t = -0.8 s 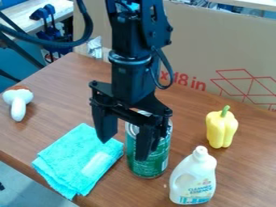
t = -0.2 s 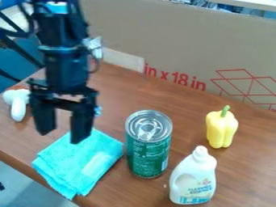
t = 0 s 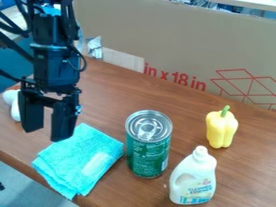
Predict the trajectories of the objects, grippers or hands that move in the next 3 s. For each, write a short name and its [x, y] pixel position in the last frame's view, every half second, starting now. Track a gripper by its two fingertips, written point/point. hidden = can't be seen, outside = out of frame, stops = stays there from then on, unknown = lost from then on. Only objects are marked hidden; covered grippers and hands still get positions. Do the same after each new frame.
folded turquoise cloth: [78, 159] [78, 159] [77, 159] [74, 156] [89, 127] [103, 107] [109, 100]
black robot gripper: [33, 130]/[59, 140] [42, 152]/[63, 168] [49, 162]/[71, 180] [45, 162]/[68, 178] [62, 130]/[85, 142] [82, 104]/[104, 116] [88, 91]/[111, 101]

